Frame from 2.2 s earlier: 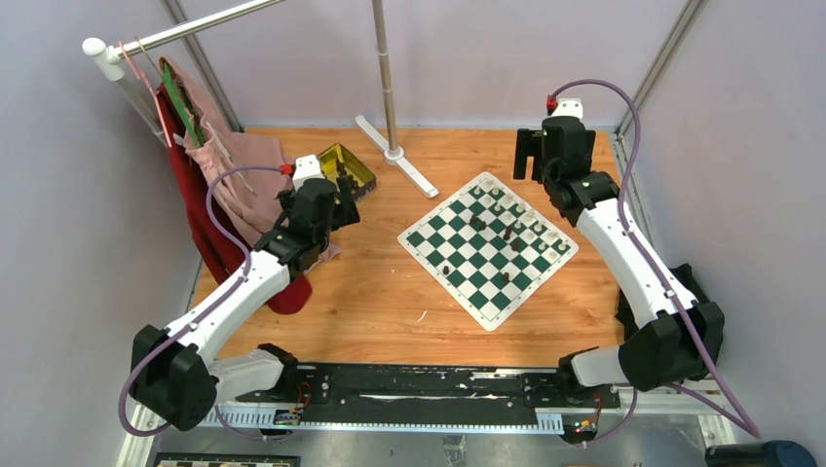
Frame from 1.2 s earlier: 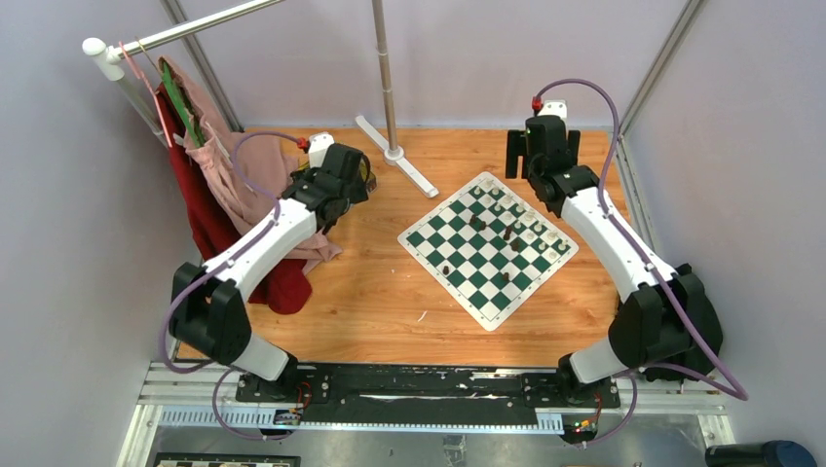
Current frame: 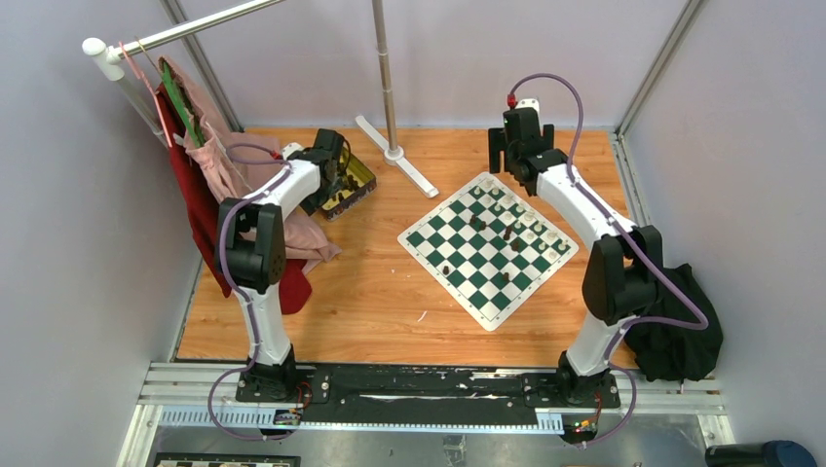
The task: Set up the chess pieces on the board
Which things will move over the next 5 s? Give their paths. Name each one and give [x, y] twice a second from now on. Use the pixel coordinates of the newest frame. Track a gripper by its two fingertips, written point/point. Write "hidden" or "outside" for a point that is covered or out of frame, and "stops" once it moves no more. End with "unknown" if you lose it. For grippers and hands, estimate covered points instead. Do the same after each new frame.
yellow tin of chess pieces: [338, 181] [338, 181] [339, 179] [340, 180] [341, 181] [342, 182] [338, 194] [348, 195] [375, 183] [414, 169] [440, 164]
robot's left gripper: [309, 211]/[325, 195] [314, 208]/[324, 199] [316, 207]/[320, 204] [317, 208]/[317, 207] [314, 208]/[314, 207] [312, 203]/[312, 203] [305, 215]/[306, 214] [316, 215]/[316, 215] [334, 210]/[334, 210] [376, 180]/[377, 180] [407, 177]/[407, 177]
robot's right gripper: [502, 161]/[538, 159] [503, 161]/[538, 159] [502, 163]/[536, 161] [502, 161]/[537, 159] [501, 161]/[535, 160] [503, 163]/[538, 163] [507, 166]/[542, 167] [517, 173]/[553, 176] [539, 173]/[575, 180] [558, 175]/[592, 185] [524, 146]/[554, 150]

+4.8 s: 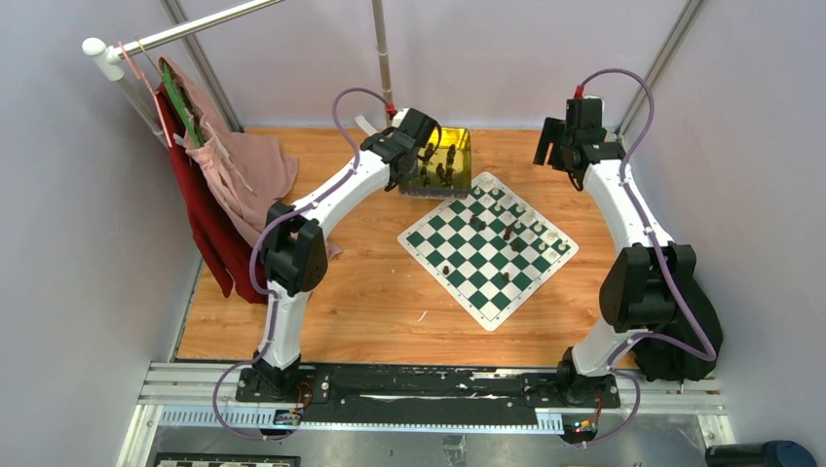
yellow tin of chess pieces: [435, 163] [445, 166] [445, 166] [445, 166] [448, 166] [451, 165] [454, 163] [457, 161] [471, 161] [477, 163] [479, 157]
robot's left gripper: [399, 174]/[399, 174] [409, 177]/[409, 177] [409, 177]/[410, 177] [409, 177]/[409, 177] [410, 177]/[410, 177] [411, 178]/[412, 178] [398, 170]/[419, 170] [393, 160]/[421, 160] [405, 160]/[439, 160] [410, 160]/[444, 159] [413, 156]/[446, 154]
robot's right gripper: [543, 158]/[575, 165] [493, 152]/[521, 154] [471, 164]/[496, 163] [470, 168]/[490, 168] [474, 172]/[479, 172] [477, 174]/[477, 174] [477, 167]/[477, 167] [488, 168]/[488, 168] [507, 175]/[507, 175] [508, 174]/[508, 174] [508, 166]/[508, 166]

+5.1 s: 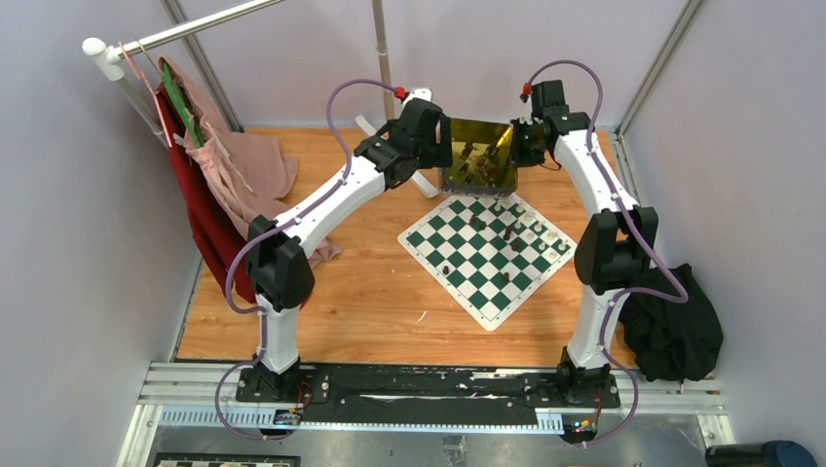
yellow tin of chess pieces: [479, 156] [470, 157] [471, 155] [495, 155] [535, 155] [547, 163] [557, 171] [559, 175] [561, 179] stops
robot's left gripper: [413, 156]/[447, 154] [420, 165]/[452, 165] [421, 158]/[454, 158] [404, 145]/[440, 145] [387, 167]/[422, 168] [382, 175]/[417, 176] [383, 176]/[418, 179] [384, 177]/[419, 180] [386, 178]/[420, 181] [388, 180]/[423, 184] [381, 188]/[417, 191]
robot's right gripper: [508, 166]/[508, 166] [498, 163]/[498, 163] [498, 165]/[498, 165] [529, 156]/[529, 156] [568, 170]/[568, 170] [583, 185]/[583, 185] [586, 192]/[586, 192] [587, 197]/[587, 197] [586, 203]/[590, 205] [583, 198]/[592, 204] [559, 165]/[573, 169]

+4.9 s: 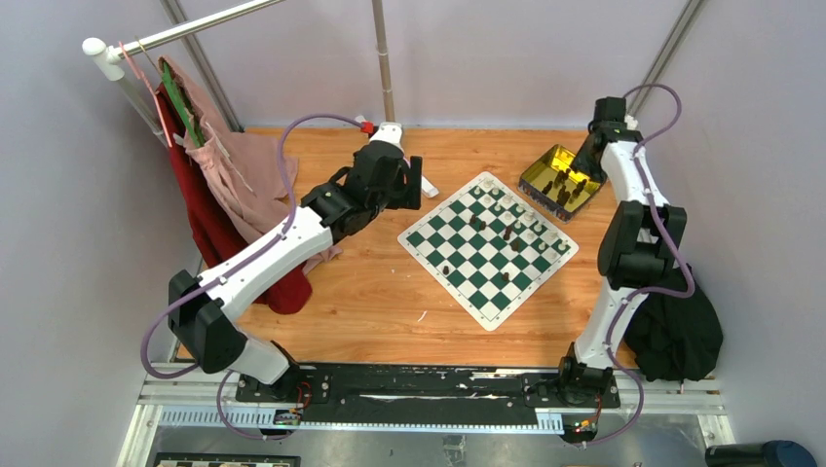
dark chess piece: [474, 219] [474, 219] [474, 219] [474, 219] [474, 219] [474, 219] [474, 219] [473, 219] [462, 213] [443, 224] [436, 232]
robot's left gripper: [383, 186]/[418, 189] [371, 199]/[407, 201] [366, 205]/[402, 207] [367, 207]/[402, 209] [368, 207]/[402, 210] [369, 209]/[404, 213] [371, 210]/[405, 214] [370, 210]/[405, 214] [363, 208]/[398, 210] stops
robot's right gripper: [578, 172]/[589, 179] [498, 172]/[508, 171] [471, 200]/[480, 198] [469, 217]/[477, 215] [466, 221]/[475, 219] [467, 223]/[475, 221] [469, 217]/[473, 216] [475, 215]/[475, 215] [461, 213]/[461, 213] [438, 227]/[438, 227] [436, 232]/[436, 232]

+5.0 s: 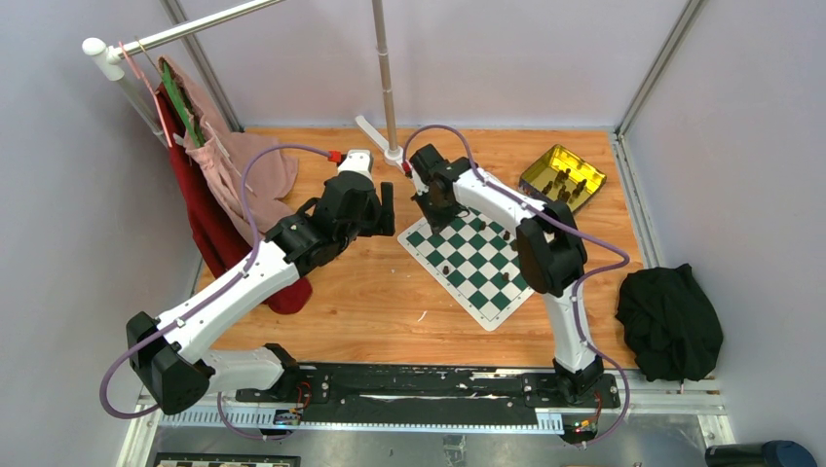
robot's left gripper: [358, 212]/[393, 214] [358, 212]/[394, 215] [359, 213]/[395, 215] [360, 213]/[396, 216] [349, 220]/[389, 226] [370, 233]/[406, 242] [402, 251]/[427, 262] [438, 260]/[456, 272] [440, 261]/[456, 271] [440, 261]/[452, 268] [442, 264]/[449, 267]
robot's right gripper: [436, 232]/[436, 232] [437, 237]/[437, 237] [433, 240]/[438, 237] [430, 236]/[439, 231] [445, 238]/[454, 233] [460, 260]/[470, 255] [488, 244]/[498, 241] [524, 235]/[536, 235] stops

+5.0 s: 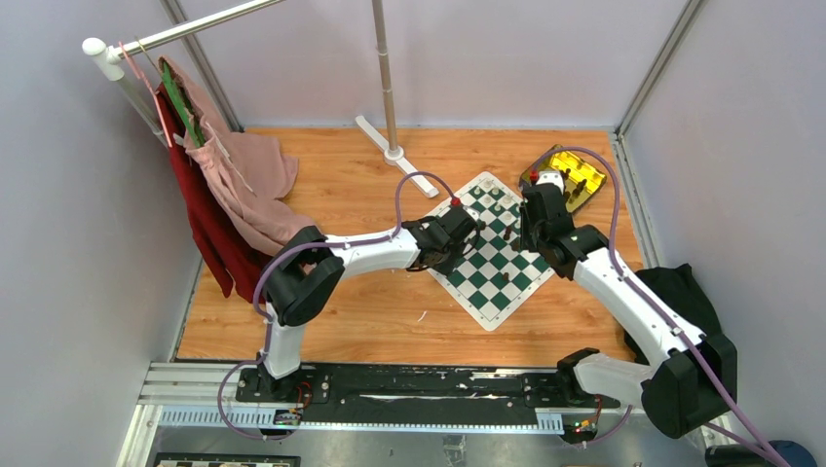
robot's left gripper: [442, 263]/[449, 268] [443, 266]/[447, 268] [440, 242]/[445, 244] [417, 201]/[421, 202] [423, 215]/[427, 216] [424, 220]/[428, 220] [424, 222]/[428, 223] [423, 225]/[427, 226] [420, 226]/[429, 228] [415, 225]/[433, 229] [409, 208]/[438, 214]
robot's right gripper: [529, 235]/[540, 235] [530, 236]/[541, 236] [529, 237]/[540, 236] [526, 235]/[537, 235] [523, 234]/[533, 233] [520, 234]/[530, 233] [519, 234]/[530, 234] [519, 235]/[529, 234] [519, 235]/[529, 234] [514, 237]/[529, 236] [509, 255]/[525, 254]

